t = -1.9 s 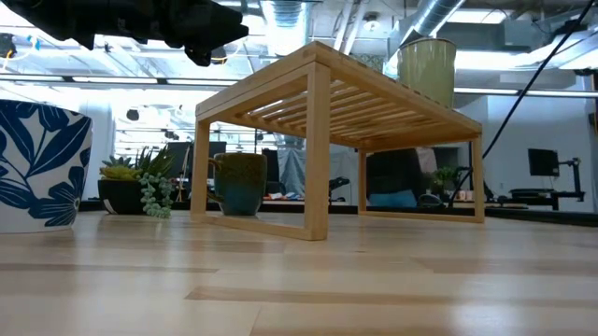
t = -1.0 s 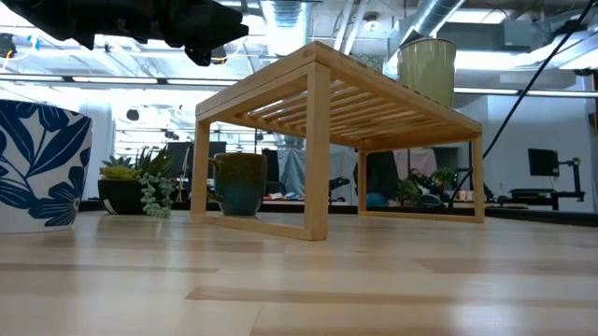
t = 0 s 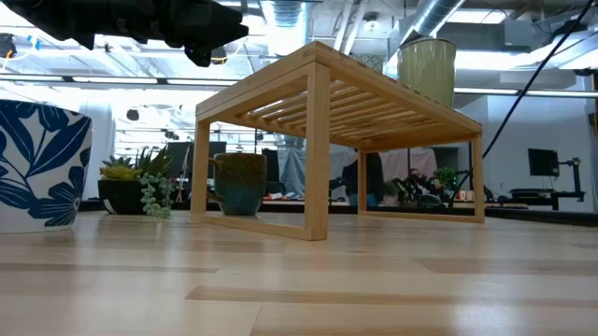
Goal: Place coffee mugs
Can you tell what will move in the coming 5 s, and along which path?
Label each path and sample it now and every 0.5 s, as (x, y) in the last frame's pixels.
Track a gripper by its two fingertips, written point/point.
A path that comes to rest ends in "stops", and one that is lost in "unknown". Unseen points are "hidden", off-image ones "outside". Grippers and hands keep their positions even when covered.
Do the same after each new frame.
white mug with lettering: hidden hidden hidden (439, 17) (407, 39) (405, 57) (403, 62) stops
robot's left gripper: (246, 31)/(241, 21) (245, 40)/(240, 32) (224, 36)/(217, 26) (220, 37)/(214, 28) (221, 38)/(215, 29) (220, 40)/(214, 31) (220, 41)/(214, 32) stops
robot's right gripper: outside outside outside (404, 29)/(405, 30) (409, 62)/(410, 63) (396, 82)/(398, 83) (398, 79)/(401, 80) (389, 57)/(391, 59) (374, 67)/(374, 67) (371, 83)/(371, 83) (363, 82)/(364, 82)

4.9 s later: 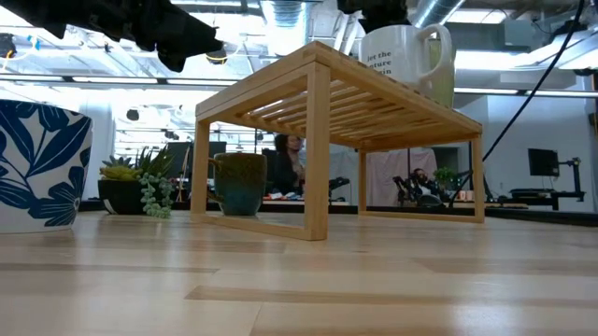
robot's right gripper: (364, 83)/(364, 83) (354, 50)/(354, 51) (346, 21)/(346, 21) (349, 70)/(349, 70) (369, 79)/(369, 79) (368, 79)/(368, 79) (366, 80)/(366, 80) (364, 76)/(364, 76) outside outside outside

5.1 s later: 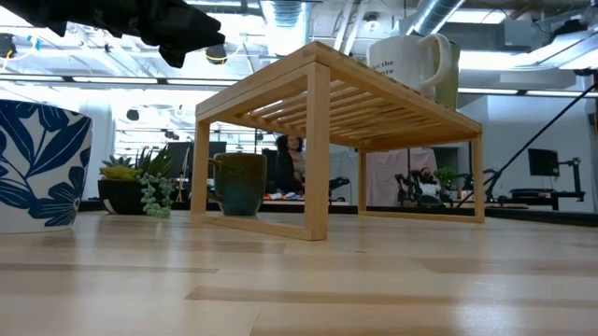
brown and teal glazed mug: (238, 184) (238, 184) (238, 184) (237, 183) (236, 169) (258, 110) (281, 51) (296, 37) (307, 53) stops
robot's left gripper: (223, 37)/(220, 28) (227, 76)/(232, 73) (220, 150)/(227, 147) (214, 158)/(221, 155) (216, 155)/(217, 155) (236, 75)/(236, 75) (271, 4)/(271, 4) (305, 31)/(305, 31) (303, 43)/(304, 43) (301, 51)/(302, 49) (298, 54)/(302, 50)
robot's right gripper: outside outside outside outside outside (404, 13)/(404, 15) (405, 17)/(405, 20) (406, 21)/(406, 23) stops

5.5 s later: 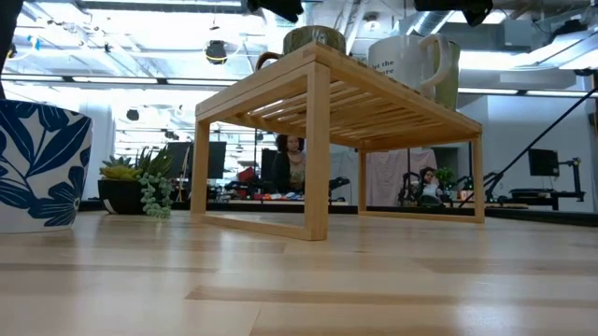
blue and white floral mug: (36, 166) (36, 166) (36, 166) (36, 166) (36, 166) (36, 166) (36, 166) (36, 166) (142, 93) (275, 2) (311, 21)
robot's left gripper: (296, 21)/(300, 16) (273, 10)/(274, 2) outside (180, 18)/(161, 4) (114, 81)/(86, 76) (106, 108)/(79, 104) (102, 143)/(74, 144) (102, 165)/(82, 166) (165, 54)/(164, 53) outside (316, 32)/(316, 31)

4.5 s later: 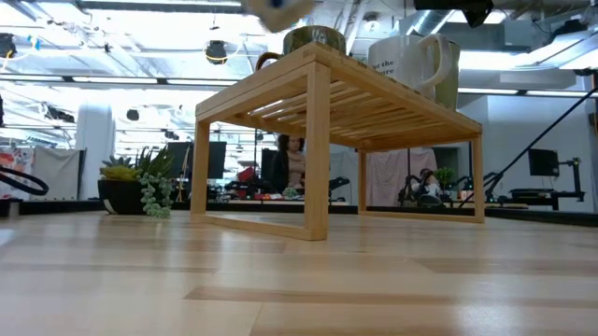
blue and white floral mug: (275, 2) (311, 21) (318, 29) (326, 30) (331, 31) stops
robot's left gripper: outside (316, 32)/(316, 31) (325, 43)/(325, 43) (334, 42)/(333, 40) (336, 38)/(335, 36) (336, 38)/(335, 35) (337, 15)/(337, 11) outside outside (206, 9)/outside (179, 49)/(168, 37)
robot's right gripper: (407, 24)/(406, 26) (407, 24)/(407, 27) (407, 25)/(407, 27) (405, 27)/(405, 29) (404, 29)/(404, 31) (404, 29)/(404, 31) (404, 29)/(403, 31) (404, 29)/(403, 31) (404, 29)/(404, 31) (401, 21)/(400, 23) (393, 19)/(393, 22)

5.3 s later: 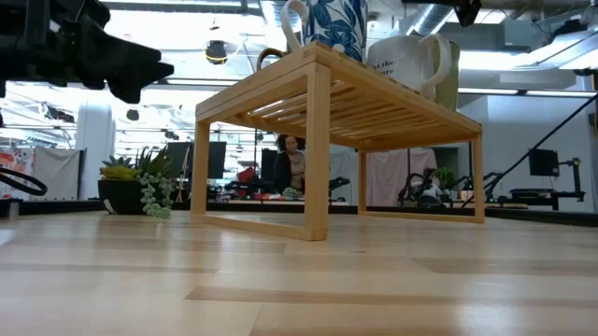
robot's left gripper: (172, 65)/(161, 55) (170, 67)/(159, 58) (171, 71)/(160, 62) (171, 73)/(162, 64) (171, 73)/(162, 64) (171, 76)/(162, 68) (157, 133)/(145, 133) (158, 89)/(148, 83) stops
robot's right gripper: (394, 14)/(394, 17) outside (480, 28)/(478, 31) (482, 29)/(482, 30) (479, 90)/(476, 92) (485, 94)/(482, 96) stops

